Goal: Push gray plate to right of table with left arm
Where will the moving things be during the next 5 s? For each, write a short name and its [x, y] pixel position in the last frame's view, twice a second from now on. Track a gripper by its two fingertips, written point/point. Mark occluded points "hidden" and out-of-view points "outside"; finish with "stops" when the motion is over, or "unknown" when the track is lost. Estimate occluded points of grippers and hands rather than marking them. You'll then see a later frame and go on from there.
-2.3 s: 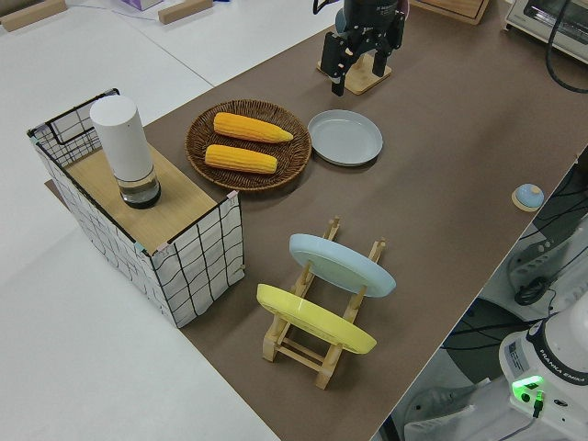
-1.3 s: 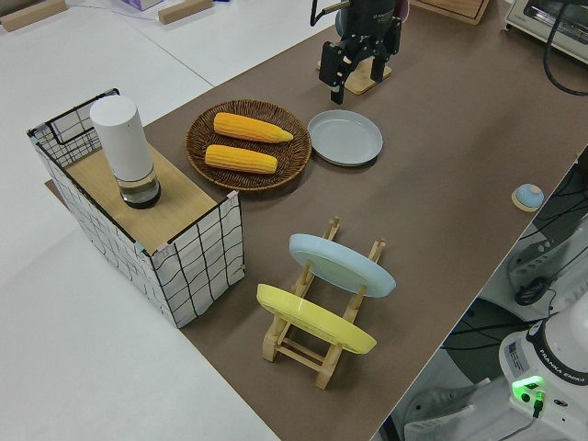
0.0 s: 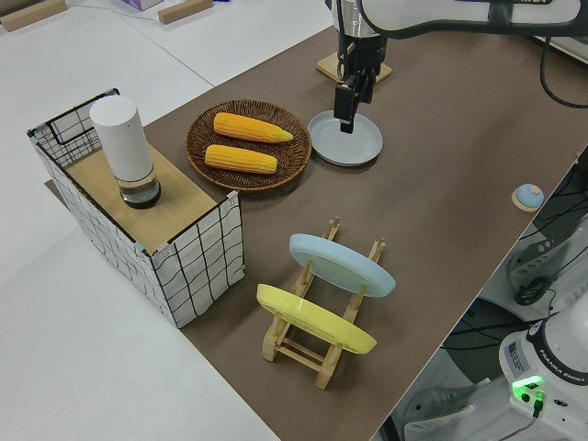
gray plate: [345, 138] [345, 138] [345, 138] [345, 138] [345, 138] [345, 138] [345, 138] [345, 138] [349, 137] [358, 134] [366, 132]
black robot gripper: [346, 131]/[366, 101] [353, 142]/[369, 111] [359, 153]/[372, 121] [358, 162]/[371, 130] [357, 171]/[371, 138] [356, 177]/[370, 144] [353, 179]/[368, 146] [351, 180]/[366, 149] [353, 177]/[366, 151] [360, 169]/[367, 152] [366, 161]/[369, 154]

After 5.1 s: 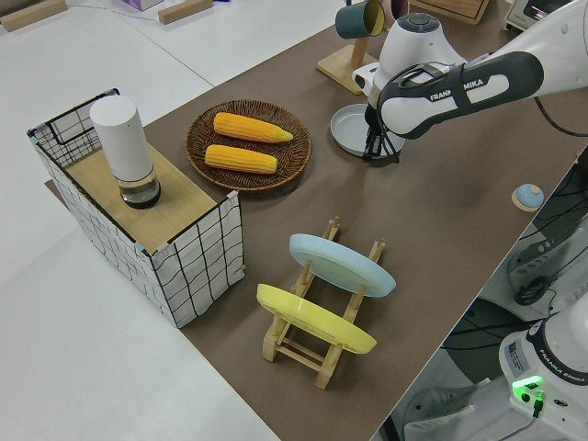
gray plate: [367, 131] [390, 122] [412, 112] [432, 103] [448, 94] [464, 86] [476, 81] [489, 76] stops
black robot gripper: [367, 160]/[369, 154] [391, 149]/[394, 144] [416, 138]/[418, 133] [439, 127]/[441, 123] [457, 118]/[458, 114] [473, 110]/[475, 106] [486, 104]/[488, 100] [499, 99]/[501, 95] [502, 99]/[499, 87] [505, 99]/[496, 78] [499, 78]/[493, 58]

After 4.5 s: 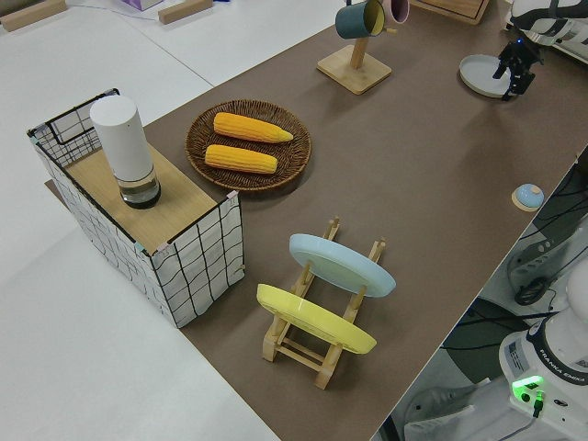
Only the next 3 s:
black robot gripper: [505, 99]/[496, 77] [498, 76]/[493, 57] [479, 56]/[478, 36] [437, 42]/[446, 20] [370, 72]/[392, 48] [345, 82]/[374, 59] [336, 85]/[369, 64]

